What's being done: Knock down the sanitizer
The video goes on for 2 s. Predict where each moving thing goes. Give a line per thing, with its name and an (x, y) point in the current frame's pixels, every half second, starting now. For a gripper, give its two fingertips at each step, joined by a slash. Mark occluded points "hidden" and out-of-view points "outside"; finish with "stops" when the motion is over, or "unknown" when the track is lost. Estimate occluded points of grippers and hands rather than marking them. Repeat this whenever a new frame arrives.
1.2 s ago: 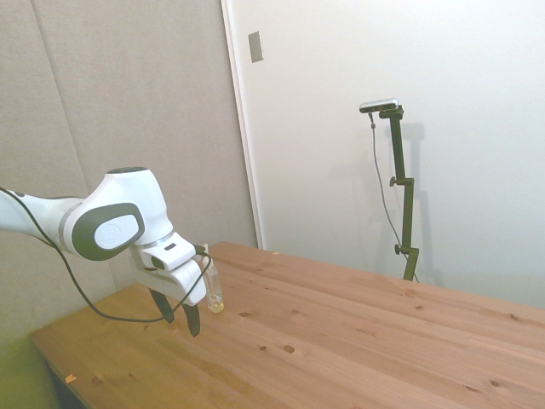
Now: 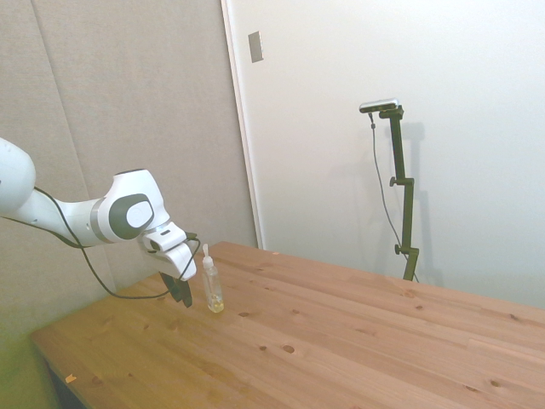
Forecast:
clear sanitizer bottle: (212, 283) (212, 283) (228, 285) (250, 288) (251, 289)
gripper: (189, 302)/(179, 297) (192, 295)/(188, 293) (203, 286)/(203, 286) (228, 273)/(228, 273) (240, 269)/(240, 269)

